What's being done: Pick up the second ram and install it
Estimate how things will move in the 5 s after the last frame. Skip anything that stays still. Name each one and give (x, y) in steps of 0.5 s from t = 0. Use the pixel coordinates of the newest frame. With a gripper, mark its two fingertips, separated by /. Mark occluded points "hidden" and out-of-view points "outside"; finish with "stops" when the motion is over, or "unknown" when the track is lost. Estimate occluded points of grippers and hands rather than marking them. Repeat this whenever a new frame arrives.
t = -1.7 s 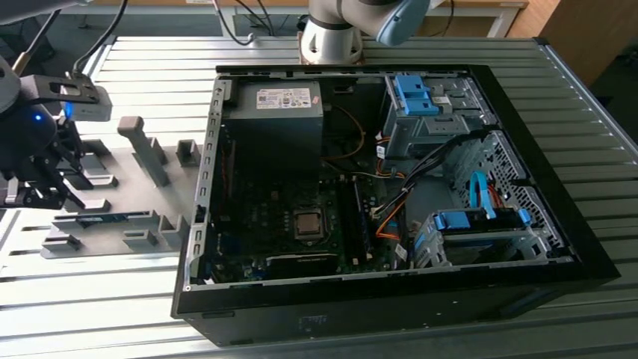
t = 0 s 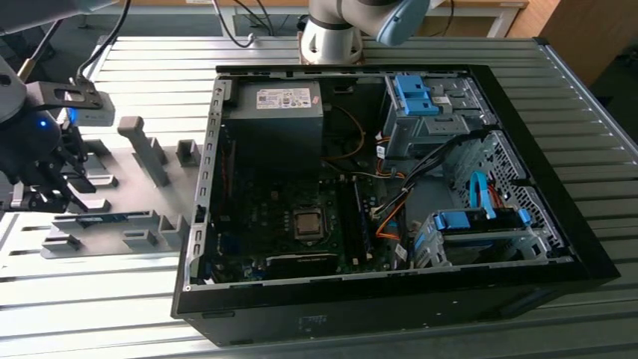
gripper: (86, 200)/(78, 219) (89, 203)/(82, 222) (92, 207)/(85, 226) (94, 209)/(87, 228) (94, 210)/(87, 228) (96, 212)/(89, 231) (98, 214)/(91, 233) (99, 216)/(93, 234) stops

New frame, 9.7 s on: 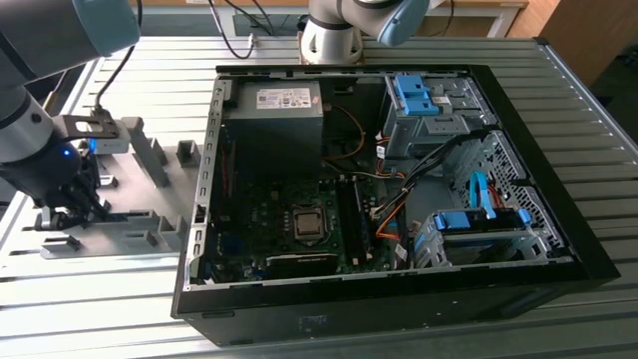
green RAM stick: (104, 218) (102, 217) (100, 216) (100, 215) (99, 215) (98, 214) (97, 213) (96, 212) stops
gripper: (98, 224)/(97, 227) (97, 223)/(96, 226) (96, 222)/(95, 225) (96, 222)/(95, 225) (96, 222)/(95, 225) (95, 221)/(94, 224) (93, 219)/(92, 222) (91, 217)/(90, 220) stops

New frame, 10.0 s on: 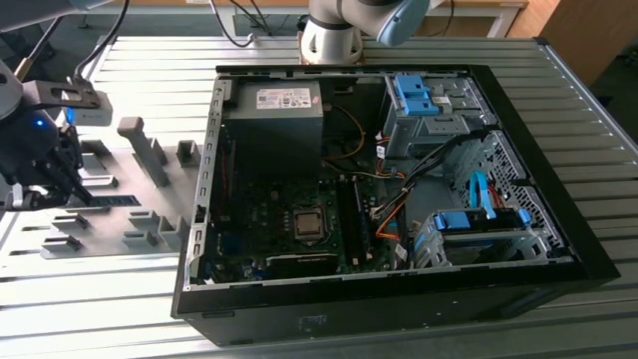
green RAM stick: (87, 202) (86, 202) (85, 201) (84, 200) (84, 199) (82, 197) (81, 196) (80, 193) stops
gripper: (81, 209)/(80, 211) (80, 208)/(79, 211) (79, 207)/(78, 210) (78, 206)/(77, 209) (77, 205)/(76, 208) (75, 203)/(74, 206) (74, 202)/(73, 205) (72, 201)/(71, 203) (71, 199)/(69, 202) stops

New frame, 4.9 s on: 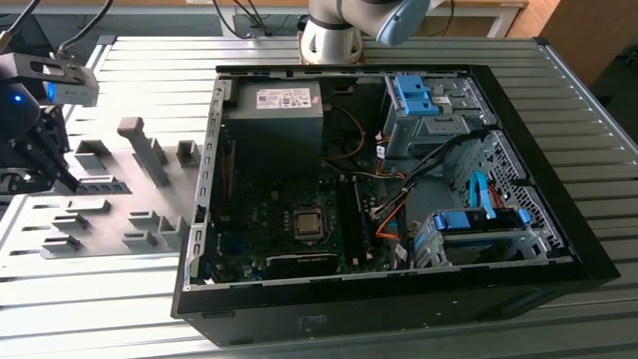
green RAM stick: (77, 189) (75, 188) (74, 187) (73, 185) (71, 184) (70, 182) (68, 181) (67, 180) (65, 179) (63, 176) (60, 174)
gripper: (68, 197)/(67, 199) (66, 195)/(65, 198) (65, 194)/(64, 197) (63, 192)/(62, 195) (61, 191)/(60, 194) (60, 190)/(59, 192) (58, 188)/(57, 191) (56, 186)/(55, 189) (55, 186)/(54, 189) (53, 184)/(51, 187) (49, 180)/(47, 183)

